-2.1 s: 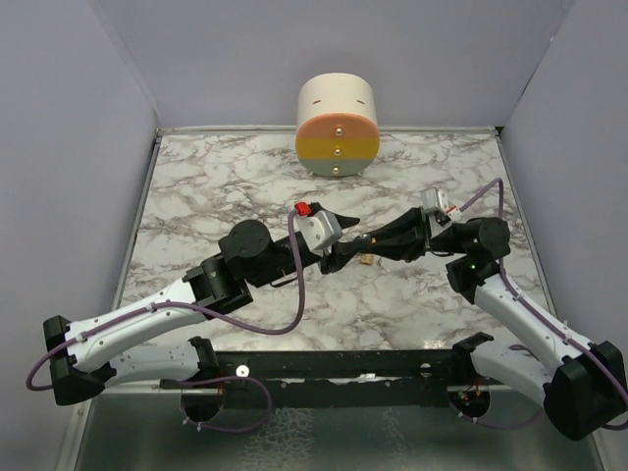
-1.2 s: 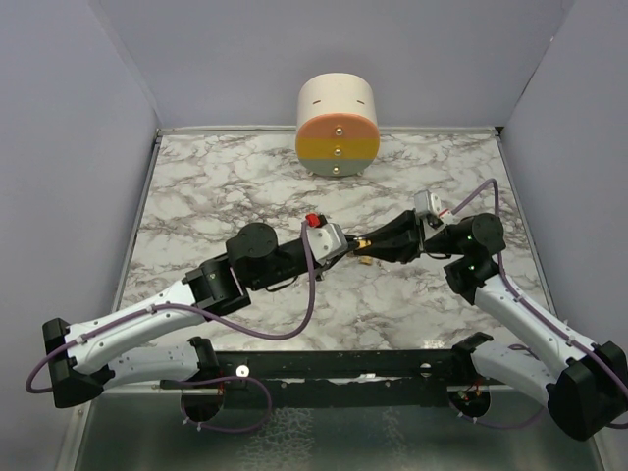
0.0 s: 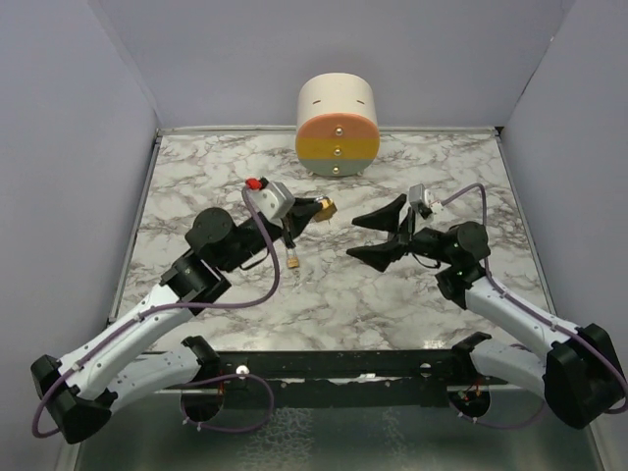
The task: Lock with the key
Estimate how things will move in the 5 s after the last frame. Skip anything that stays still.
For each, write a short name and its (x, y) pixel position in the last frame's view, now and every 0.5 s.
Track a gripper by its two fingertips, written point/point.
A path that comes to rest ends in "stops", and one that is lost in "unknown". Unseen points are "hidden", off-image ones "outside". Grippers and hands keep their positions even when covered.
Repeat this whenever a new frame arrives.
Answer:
large brass padlock: (325, 207) (330, 208) (334, 211) (336, 210) (335, 212) (331, 210) (319, 199) (316, 237) (322, 254) (326, 251) (326, 249)
large padlock's silver key: (330, 220) (334, 223) (339, 225) (341, 225) (341, 225) (339, 229) (339, 232) (350, 226) (340, 240) (335, 241) hidden
robot's left gripper: (320, 201)/(322, 203) (327, 200)/(328, 202) (329, 200)/(330, 202) (331, 200)/(332, 202) (331, 200)/(332, 201) (324, 198)/(325, 200) (311, 183)/(312, 184) (315, 229)/(316, 229) (322, 243)/(323, 244) (322, 241)/(324, 242) (317, 231)/(328, 235)
robot's right gripper: (348, 248)/(353, 220) (341, 226)/(345, 203) (340, 226)/(341, 214) (339, 225)/(340, 215) (339, 221)/(339, 219) (338, 226)/(338, 224) (343, 237)/(343, 235) (352, 230)/(353, 229) (343, 245)/(344, 244) (336, 246)/(337, 245) (338, 246)/(339, 246)

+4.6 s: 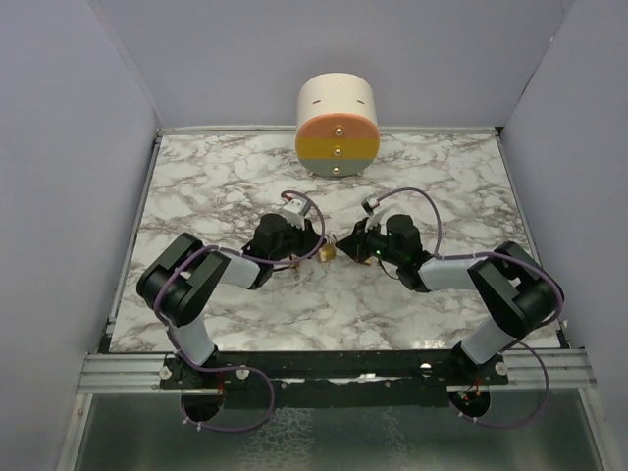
robot's left gripper: (322, 237)/(325, 238) (316, 229)/(329, 235) (305, 220)/(323, 227) (274, 205)/(296, 211) (247, 205)/(272, 208) (234, 215)/(260, 215) (234, 221)/(259, 220) stops
robot's right gripper: (336, 244)/(338, 243) (337, 246)/(338, 246) (333, 246)/(338, 244) (320, 240)/(344, 224) (307, 214)/(329, 195) (284, 255)/(308, 233) (274, 275)/(298, 252) (275, 270)/(302, 251) (282, 268)/(300, 256) (283, 268)/(301, 257) (289, 267)/(296, 263)

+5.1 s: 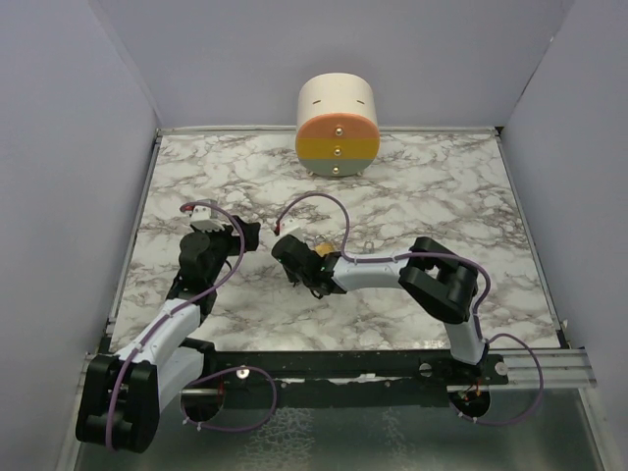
long-shackle brass padlock: hidden hidden hidden (351, 224) (350, 239) (356, 248) (362, 251) (362, 251) (362, 250) (364, 238) (358, 225)
robot's left gripper: (234, 224)/(258, 222) (231, 222)/(256, 221) (240, 205)/(259, 206) (270, 184)/(285, 194) (314, 202)/(324, 225) (339, 233)/(341, 242) (338, 220)/(344, 243) (350, 228)/(353, 247) (356, 239)/(356, 240) (360, 227)/(360, 227) (356, 212)/(356, 212)
robot's right gripper: (290, 266)/(296, 262) (296, 261)/(303, 256) (324, 235)/(331, 229) (353, 235)/(357, 227) (360, 248)/(360, 239) (361, 259)/(360, 250) (369, 261)/(368, 250) (369, 261)/(369, 250) (368, 260)/(368, 249) (368, 249)/(370, 238) (354, 233)/(359, 223)

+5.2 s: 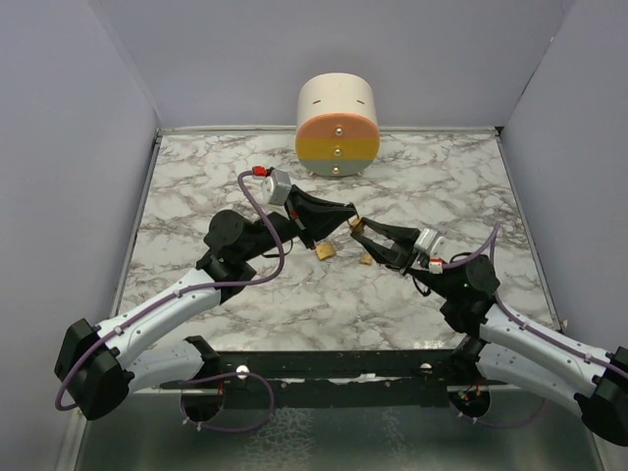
long-shackle brass padlock: (354, 220) (353, 220) (353, 219) (350, 219) (351, 216) (350, 214) (351, 214) (351, 214) (345, 212) stops
robot's right gripper: (352, 231)/(358, 221) (351, 230)/(357, 220) (351, 229)/(357, 220) (348, 229)/(354, 219) (349, 224)/(355, 214) (349, 222)/(356, 212) (352, 226)/(359, 217) (349, 222)/(356, 213) (344, 218)/(352, 210) stops

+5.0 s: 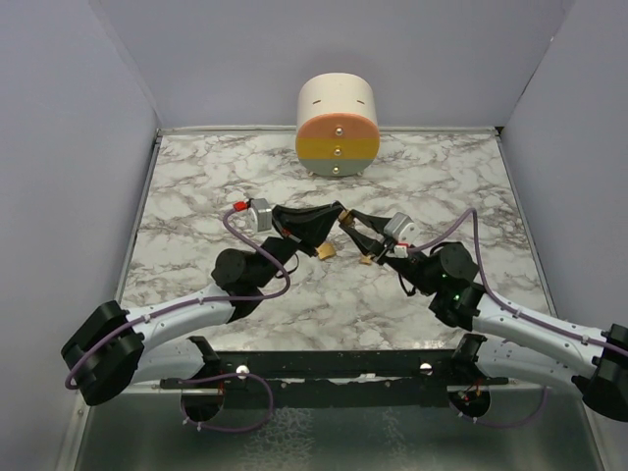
long-shackle brass padlock: (344, 215) (344, 215) (329, 215) (311, 215) (304, 216) (298, 216) (297, 215) (288, 192) (282, 199) (272, 258) (271, 261)
long-shackle padlock's small key: hidden hidden hidden (315, 230) (308, 230) (301, 231) (298, 230) (292, 253) (296, 254) (290, 246) (284, 250)
robot's left gripper: (344, 210)/(345, 211) (345, 209)/(345, 209) (341, 214)/(341, 214) (303, 197)/(304, 197) (302, 202)/(302, 202) (300, 203)/(301, 203) (297, 200)/(297, 200) (290, 182)/(290, 182) (279, 173)/(280, 173) (272, 242)/(273, 242) (273, 245)/(273, 245)
robot's right gripper: (341, 219)/(348, 211) (342, 219)/(349, 211) (337, 224)/(349, 209) (335, 232)/(344, 223) (310, 234)/(316, 224) (298, 231)/(300, 228) (296, 231)/(298, 228) (292, 247)/(293, 245) (297, 259)/(298, 257) (291, 248)/(293, 246) (288, 255)/(290, 253)

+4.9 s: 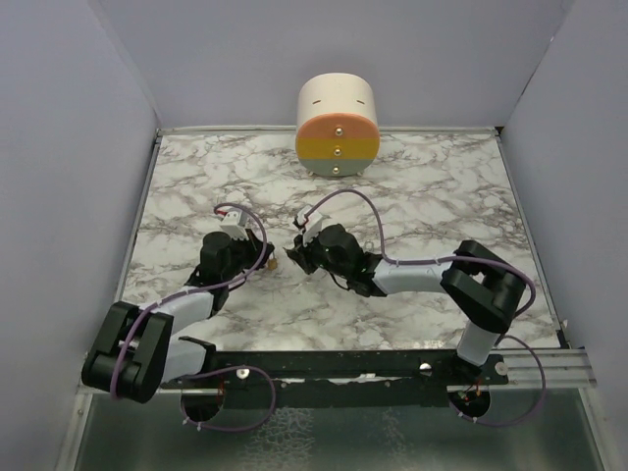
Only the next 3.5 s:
robot's left gripper: (272, 245)/(273, 245) (275, 243)/(275, 243) (262, 244)/(267, 244) (256, 236)/(269, 236) (241, 225)/(271, 224) (222, 220)/(255, 216) (205, 217)/(239, 210) (174, 219)/(209, 205)
robot's right gripper: (289, 253)/(290, 252) (281, 256)/(282, 255) (287, 256)/(289, 255) (284, 253)/(286, 252) (279, 251)/(283, 248) (302, 218)/(307, 215) (437, 190)/(444, 191) (462, 193)/(469, 195)

